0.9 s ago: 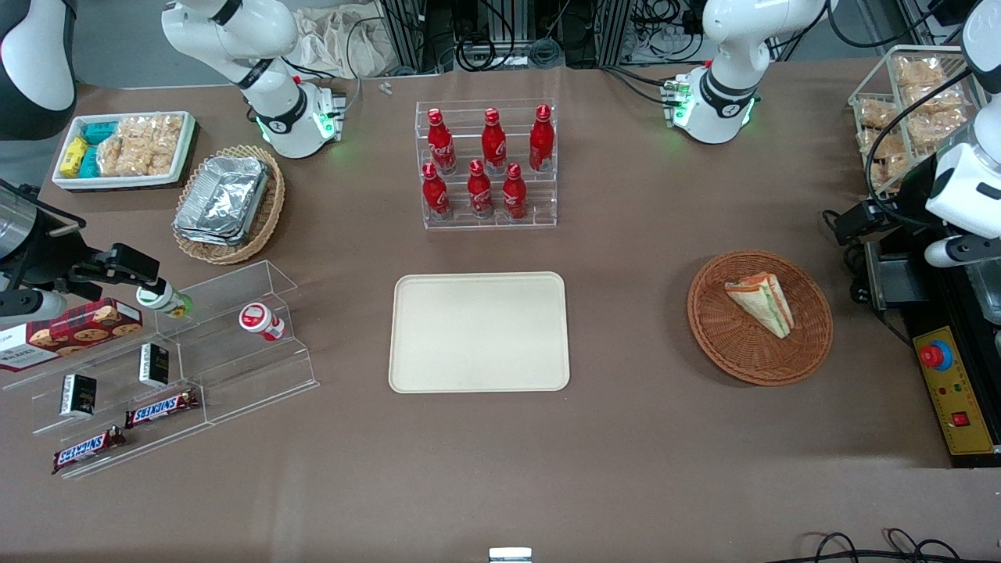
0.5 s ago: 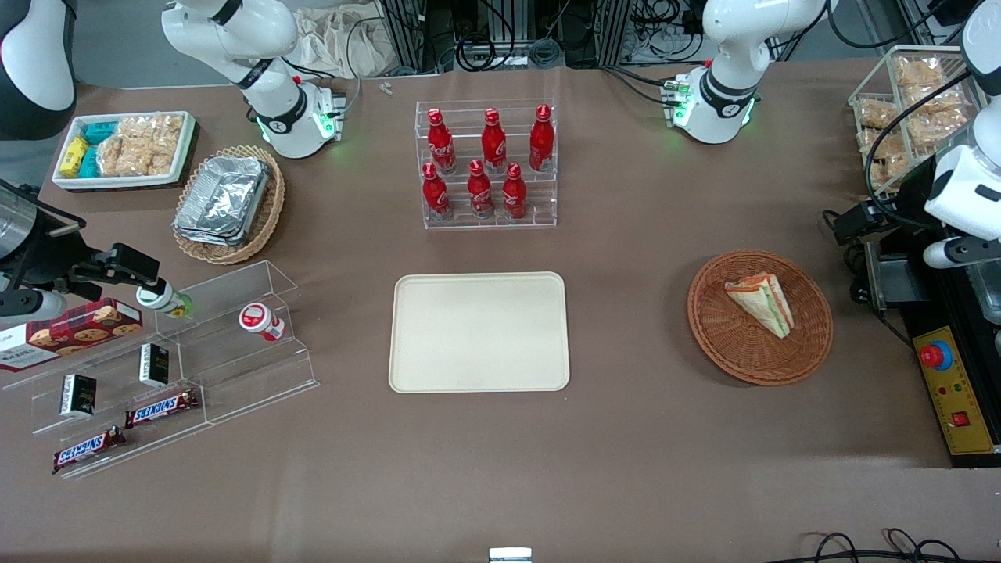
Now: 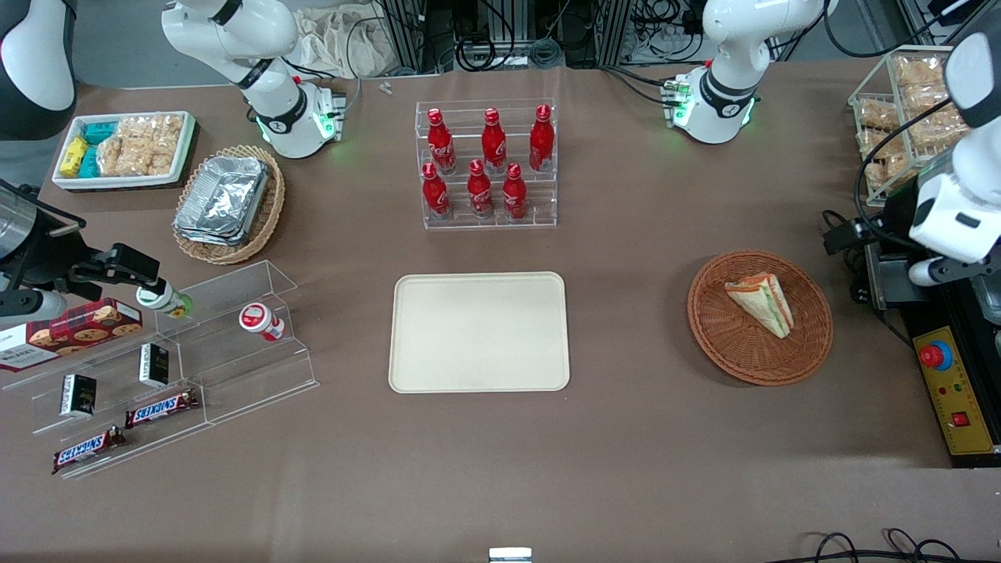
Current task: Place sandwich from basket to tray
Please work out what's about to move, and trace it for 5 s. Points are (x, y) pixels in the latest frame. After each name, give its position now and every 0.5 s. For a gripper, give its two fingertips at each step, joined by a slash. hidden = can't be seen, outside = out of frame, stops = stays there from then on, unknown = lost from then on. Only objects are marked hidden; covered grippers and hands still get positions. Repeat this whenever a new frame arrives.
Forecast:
triangular sandwich: (762, 302) (762, 302) (762, 302) (762, 302) (762, 302) (762, 302) (764, 301) (784, 290) (826, 269) (762, 273) (656, 296)
gripper: (829, 251)/(884, 237) (798, 277)/(842, 254) (774, 285)/(810, 260) (757, 296)/(788, 273) (758, 302)/(786, 277) (756, 304)/(783, 279) (755, 303)/(776, 283) (772, 292)/(779, 286) (828, 262)/(835, 258) (757, 261)/(766, 259) (648, 280)/(657, 280)

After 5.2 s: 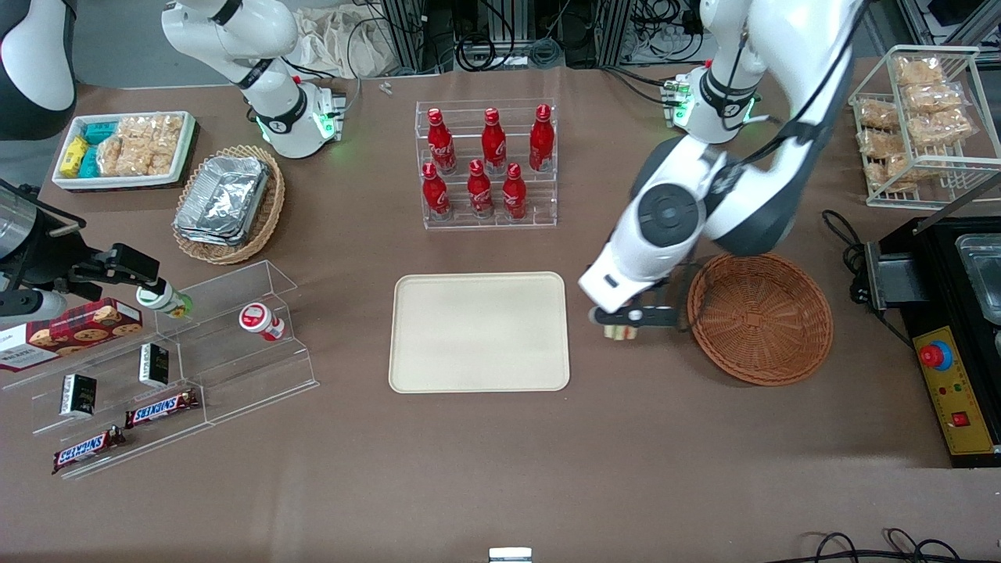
triangular sandwich: (621, 305) (556, 306) (548, 322) (546, 330) stops
gripper: (613, 289)/(621, 289) (553, 294)/(560, 294) (545, 313)/(552, 313) (539, 322)/(551, 322) (525, 324)/(564, 324) (553, 332)/(601, 328) (645, 326)/(698, 311) (700, 312)/(755, 295) (795, 286)/(850, 274) (834, 280)/(891, 272) unknown

